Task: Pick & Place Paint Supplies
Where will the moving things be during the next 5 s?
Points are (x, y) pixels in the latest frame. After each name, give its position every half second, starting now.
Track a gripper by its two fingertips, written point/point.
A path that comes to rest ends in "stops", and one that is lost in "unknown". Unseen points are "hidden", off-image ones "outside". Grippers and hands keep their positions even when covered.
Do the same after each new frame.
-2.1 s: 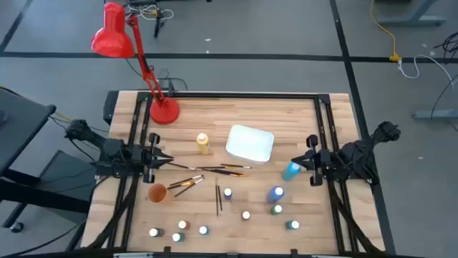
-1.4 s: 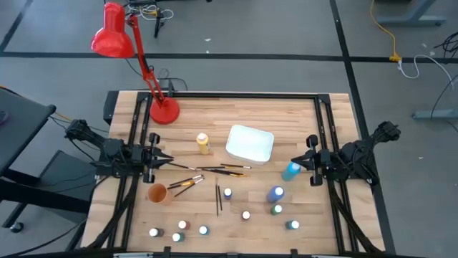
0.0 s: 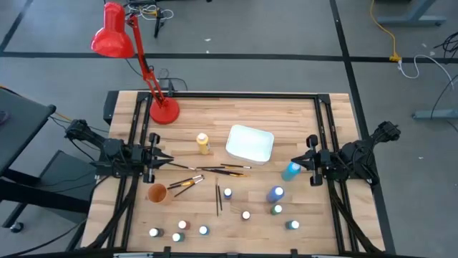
turquoise paint bottle: (291, 171) (291, 171) (291, 171) (291, 171) (291, 171) (291, 171) (291, 171) (291, 171) (291, 171) (292, 164) (295, 145)
robot's left gripper: (174, 158)/(174, 160) (174, 158)/(174, 160) (174, 158)/(174, 160) (174, 158)/(174, 160) (174, 158)/(174, 160) (174, 158)/(174, 160) (172, 155)/(171, 157) (171, 145)/(171, 151) (169, 142)/(170, 150) (165, 139)/(167, 147) (162, 136)/(164, 144)
robot's right gripper: (291, 161)/(291, 160) (291, 161)/(291, 160) (291, 161)/(291, 160) (291, 161)/(291, 160) (291, 161)/(291, 160) (292, 160)/(292, 160) (299, 153)/(298, 152) (293, 170)/(291, 162) (290, 175)/(287, 161) (286, 168)/(285, 162) (302, 146)/(302, 140)

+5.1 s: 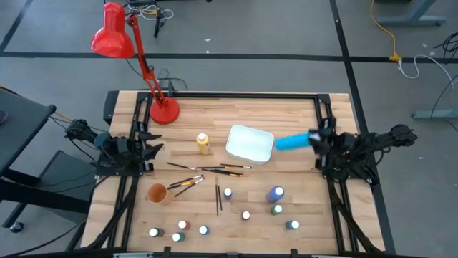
turquoise paint bottle: (296, 141) (282, 135) (274, 131) (274, 130) stops
white plastic tray: (250, 144) (250, 144) (253, 142) (255, 140) (257, 139) stops
robot's left gripper: (162, 136)/(164, 144) (157, 132)/(158, 140) (157, 132)/(158, 140) (157, 132)/(159, 140) (157, 132)/(158, 140) (165, 134)/(166, 142) (194, 134)/(197, 141) (214, 128)/(215, 136) (210, 129)/(211, 136) stops
robot's right gripper: (308, 135)/(309, 129) (285, 126)/(287, 121) (271, 123)/(274, 118) (263, 117)/(266, 114) (263, 115)/(268, 109) (260, 112)/(264, 105) (249, 119)/(251, 111) stops

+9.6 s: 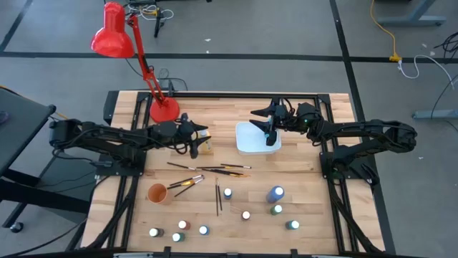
yellow paint bottle: (204, 141) (204, 142) (206, 139) (220, 132) (249, 124) (259, 126) stops
robot's left gripper: (208, 129)/(211, 137) (205, 128)/(209, 138) (207, 132)/(209, 138) (216, 119)/(218, 124) (252, 113)/(254, 119) (261, 117)/(263, 123) (261, 116)/(263, 122) (260, 115)/(263, 124) (258, 108)/(261, 119) (234, 105)/(237, 116) (216, 107)/(218, 119)
robot's right gripper: (249, 120)/(250, 112) (249, 120)/(250, 112) (249, 120)/(250, 112) (260, 122)/(261, 114) (265, 112)/(268, 104) (268, 108)/(272, 101) (267, 108)/(272, 100) (267, 108)/(271, 100) (263, 128)/(264, 119) (281, 168)/(274, 160) (283, 188)/(275, 183)

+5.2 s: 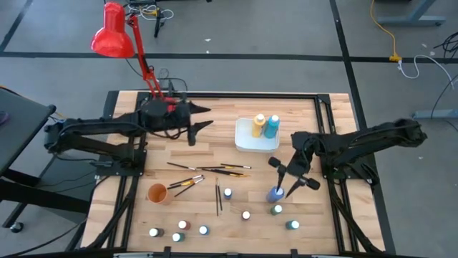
large blue paint bottle: (275, 194) (275, 195) (276, 195) (274, 195) (265, 187) (255, 123) (247, 116) (248, 120) stops
robot's right gripper: (285, 198)/(276, 193) (277, 203)/(269, 197) (283, 203)/(274, 198) (277, 201)/(269, 196) (270, 194)/(266, 190) (257, 125)/(258, 118) (237, 114)/(239, 109) (239, 114)/(241, 109) (240, 110)/(243, 105) (243, 106)/(248, 99) (244, 118)/(247, 110)

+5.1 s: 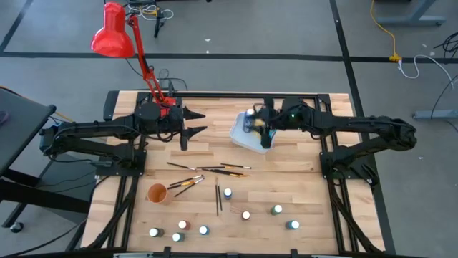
small blue paint bottle: (228, 193) (228, 193) (228, 193) (228, 193) (228, 193) (228, 193) (239, 159) (261, 139) (268, 137) (273, 137) (274, 135)
robot's left gripper: (206, 118)/(207, 129) (218, 134)/(218, 145) stops
robot's right gripper: (244, 128)/(245, 120) (239, 171)/(236, 161) (233, 190)/(229, 180) (231, 196)/(227, 187) (228, 200)/(223, 191) (226, 195)/(224, 190) (239, 156)/(240, 150) (261, 138)/(263, 133) (266, 137)/(269, 133) (270, 136)/(274, 131) (271, 133)/(276, 127)

